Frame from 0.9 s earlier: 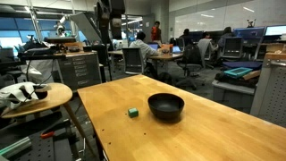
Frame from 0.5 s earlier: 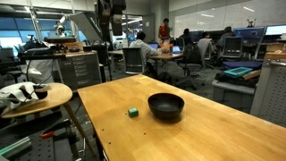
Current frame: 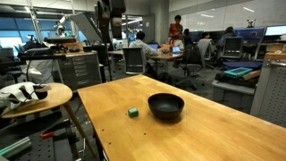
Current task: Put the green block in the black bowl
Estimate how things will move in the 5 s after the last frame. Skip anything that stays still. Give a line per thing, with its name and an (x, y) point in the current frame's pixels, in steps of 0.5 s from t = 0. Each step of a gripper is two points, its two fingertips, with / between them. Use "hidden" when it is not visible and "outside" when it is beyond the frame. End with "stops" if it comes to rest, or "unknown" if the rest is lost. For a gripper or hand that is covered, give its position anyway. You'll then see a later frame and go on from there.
gripper: (118, 37)/(107, 43) (120, 50)/(112, 53) (124, 62)/(119, 63) (132, 78)/(126, 75) (133, 92)/(127, 87) (135, 101)/(126, 95) (134, 107)/(125, 100) (136, 110)/(126, 102) (135, 114)/(126, 105) (135, 116)/(128, 109) (136, 114)/(131, 110)

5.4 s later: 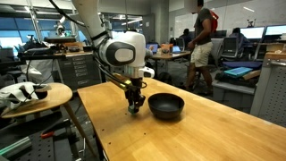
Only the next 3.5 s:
green block: (133, 109) (132, 99) (139, 88) (156, 84) (163, 93) (168, 100) (170, 107) (170, 110)
gripper: (136, 112)/(131, 108) (135, 101)/(129, 99) (143, 89)/(137, 88) (160, 85)/(153, 84) (168, 94)/(161, 92) (172, 102)/(165, 100) (175, 107)/(166, 103) (178, 105)/(164, 98)

